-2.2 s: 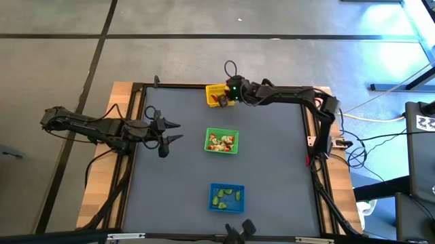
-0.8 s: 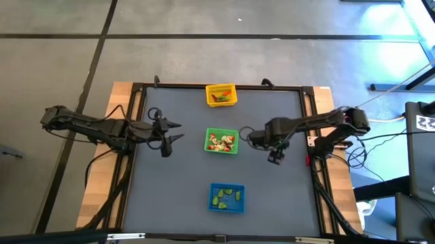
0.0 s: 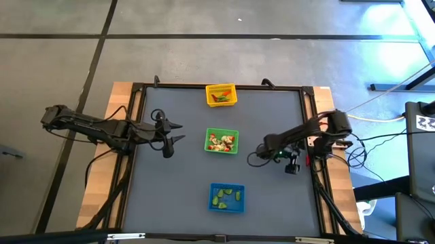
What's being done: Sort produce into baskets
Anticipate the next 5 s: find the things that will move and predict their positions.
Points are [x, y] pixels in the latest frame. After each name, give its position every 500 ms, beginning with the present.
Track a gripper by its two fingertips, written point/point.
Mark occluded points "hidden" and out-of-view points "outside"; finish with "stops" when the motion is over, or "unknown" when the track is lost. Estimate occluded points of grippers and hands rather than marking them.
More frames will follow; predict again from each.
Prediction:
robot's right gripper: [301, 167]/[305, 151] [305, 167]/[306, 151] [308, 167]/[309, 151] [308, 167]/[309, 156] [302, 164]/[303, 159] [304, 167]/[305, 154] [309, 165]/[310, 152] [308, 160]/[308, 155] [295, 157]/[295, 156] [300, 158]/[300, 152] [305, 159]/[306, 148]

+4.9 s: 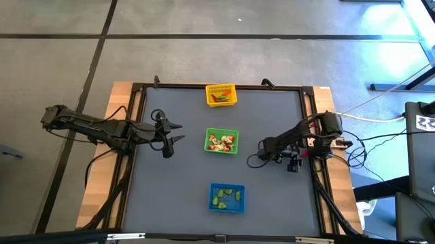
red chili pepper: [304, 154] [304, 153] hidden hidden hidden hidden [224, 93] stops
robot's left gripper: [183, 127]/[185, 136] [183, 127]/[185, 136] [183, 127]/[185, 136] [183, 127]/[185, 136] [179, 125]/[181, 133] [175, 125]/[177, 133] [176, 126]/[178, 135] [177, 131]/[177, 134] [178, 136]/[178, 136] stops
robot's right gripper: [303, 160]/[304, 149] [306, 155]/[306, 151] [296, 153]/[296, 152] [265, 148]/[265, 148] [230, 124]/[230, 124] [225, 91]/[225, 91] [222, 92]/[227, 89] [215, 102]/[217, 98] [231, 126]/[231, 126] [255, 133]/[255, 132] [263, 133]/[263, 132]

